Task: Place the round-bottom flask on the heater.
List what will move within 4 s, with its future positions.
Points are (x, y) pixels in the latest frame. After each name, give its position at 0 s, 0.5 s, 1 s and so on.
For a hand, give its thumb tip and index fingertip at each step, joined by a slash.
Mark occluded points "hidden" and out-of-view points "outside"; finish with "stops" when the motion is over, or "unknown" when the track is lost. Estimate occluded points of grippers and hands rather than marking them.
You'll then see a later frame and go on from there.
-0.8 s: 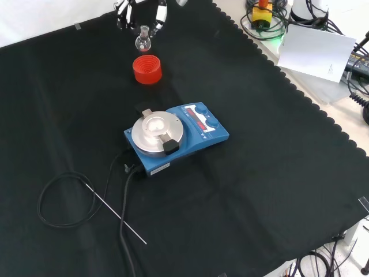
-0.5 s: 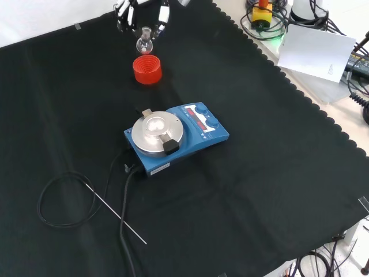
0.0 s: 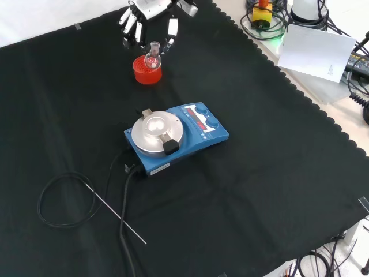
clear glass round-bottom flask: (153, 57) (147, 65) (144, 86) (149, 95) (151, 102) (154, 109) (155, 114) (155, 117) (154, 120)
robot hand: (160, 52)/(148, 50) (156, 60)/(141, 58) (153, 80)/(138, 80) (157, 89)/(144, 88) (159, 96)/(145, 96) (161, 104)/(146, 104) (162, 108)/(146, 109) (163, 108)/(144, 112) (163, 109)/(143, 114)

